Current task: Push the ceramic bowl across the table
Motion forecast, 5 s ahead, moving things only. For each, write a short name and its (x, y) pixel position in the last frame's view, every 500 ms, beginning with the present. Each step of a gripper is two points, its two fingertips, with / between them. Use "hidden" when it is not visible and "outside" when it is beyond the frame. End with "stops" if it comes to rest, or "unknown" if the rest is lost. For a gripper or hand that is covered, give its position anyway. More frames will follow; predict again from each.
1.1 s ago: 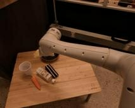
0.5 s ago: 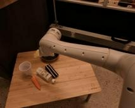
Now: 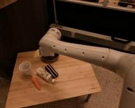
robot's right gripper: (51, 55)/(35, 58) (51, 55)/(35, 58) (51, 55)/(35, 57) (55, 46)/(40, 49) (54, 45)/(39, 48) (55, 45)/(41, 47) (57, 46)/(43, 49) (57, 46)/(44, 48) (55, 47)/(49, 49) (51, 51)/(50, 51) (51, 53)/(51, 53)

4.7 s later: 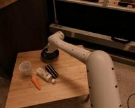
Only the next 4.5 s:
black ceramic bowl: (50, 55) (50, 55) (50, 55) (51, 55) (51, 55) (54, 59) (58, 64) (61, 68) (66, 75) (68, 79)
black and white striped eraser: (52, 71) (52, 71) (52, 71) (52, 71) (52, 71) (51, 72) (50, 73) (50, 74) stops
small plastic bottle with white label: (45, 75) (45, 75) (45, 75) (45, 75) (45, 75) (45, 75) (44, 77) (43, 77) stops
robot's right gripper: (51, 52)/(50, 53) (51, 54)/(51, 54) (52, 56)/(52, 56) (55, 59)/(54, 59) (54, 61)/(54, 61) (57, 66)/(56, 66) (61, 72)/(60, 72) (66, 76)/(65, 76) (70, 86)/(69, 86) (74, 87)/(73, 88)

